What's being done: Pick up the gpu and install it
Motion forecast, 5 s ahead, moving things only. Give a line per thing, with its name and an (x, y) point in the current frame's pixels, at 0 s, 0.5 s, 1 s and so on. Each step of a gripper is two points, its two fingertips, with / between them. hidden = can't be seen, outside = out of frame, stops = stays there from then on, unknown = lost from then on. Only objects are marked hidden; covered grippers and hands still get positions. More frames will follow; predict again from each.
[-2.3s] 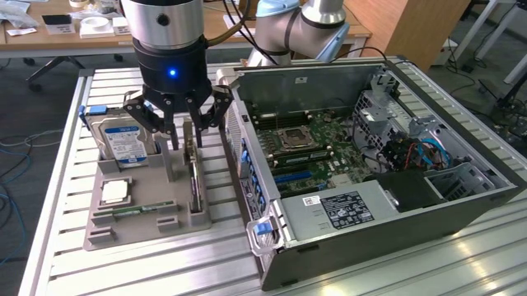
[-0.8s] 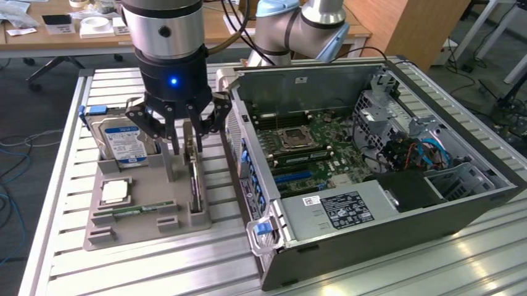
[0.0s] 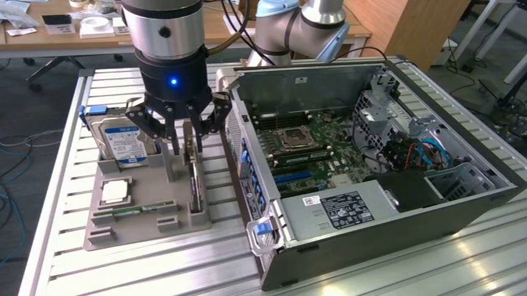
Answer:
gripper: (199, 149)/(178, 151) (199, 150)/(178, 152) (199, 152)/(178, 154) (199, 154)/(179, 156) (199, 155)/(179, 157) (199, 156)/(179, 158) stops

